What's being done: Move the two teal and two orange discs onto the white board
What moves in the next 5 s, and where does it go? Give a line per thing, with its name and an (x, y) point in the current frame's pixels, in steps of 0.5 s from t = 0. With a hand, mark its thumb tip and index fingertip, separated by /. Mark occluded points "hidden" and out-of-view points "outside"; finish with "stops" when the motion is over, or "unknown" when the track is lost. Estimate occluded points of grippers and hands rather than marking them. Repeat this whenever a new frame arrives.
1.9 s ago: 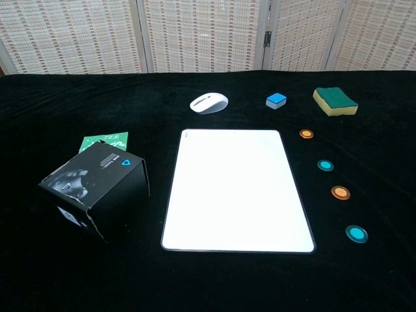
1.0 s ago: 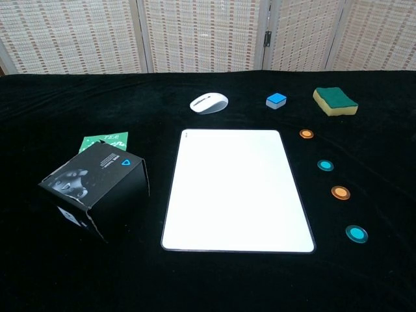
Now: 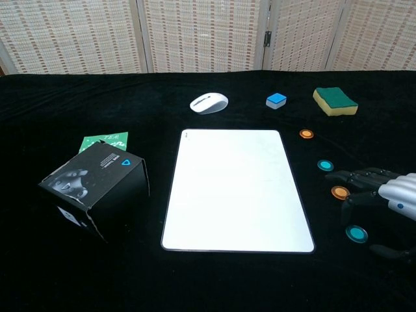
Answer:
teal disc: (356, 234) (357, 235) (358, 235) (323, 206) (253, 204) (236, 214) stops
teal disc: (326, 165) (326, 165) (326, 165) (326, 165) hidden (326, 165) (326, 165) (326, 165) (326, 164) (315, 163) (283, 185)
five-fingered robot hand: (372, 248)/(344, 223) (371, 245)/(348, 225) (369, 243)/(349, 225) (333, 214)/(315, 198) (264, 211)/(245, 196) (292, 181)/(266, 150) (339, 172)/(317, 147) (336, 173)/(320, 155) (331, 172)/(319, 158) (321, 171)/(308, 157) (290, 195)/(274, 179)

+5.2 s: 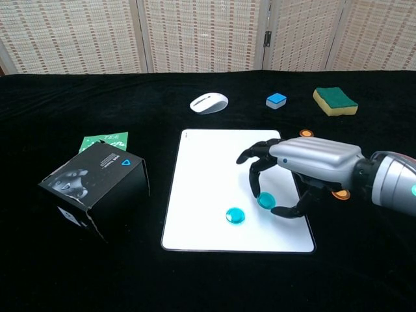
teal disc: (266, 200) (265, 211) (259, 213) stops
orange disc: (341, 192) hidden hidden (341, 192) (340, 192) (340, 193) (341, 194) (331, 184) (280, 155) (232, 163) (226, 174)
five-fingered robot hand: (274, 211)/(257, 195) (274, 220)/(256, 205) (279, 212)/(254, 190) (326, 186)/(299, 159) (358, 209)/(335, 186) (354, 204)/(335, 186) (349, 202)/(332, 186) (337, 193)/(324, 176) (285, 164)/(273, 149) (238, 169)/(225, 155) (241, 166)/(222, 145)

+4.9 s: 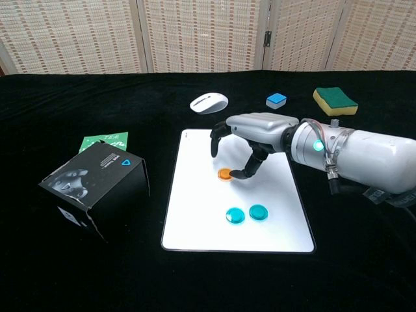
orange disc: hidden (306, 134) (307, 134) (308, 135) (307, 135) (288, 138) (252, 151) (244, 168) (244, 172) stops
five-fingered robot hand: (232, 174)/(214, 155) (283, 147)/(265, 124) (318, 141)/(305, 126) (315, 142)/(304, 129) (311, 141)/(302, 129) (293, 144)/(283, 132) (258, 159)/(245, 146) (251, 175)/(236, 162) (257, 169)/(238, 152) (326, 99)/(317, 74) (406, 35)/(415, 3)

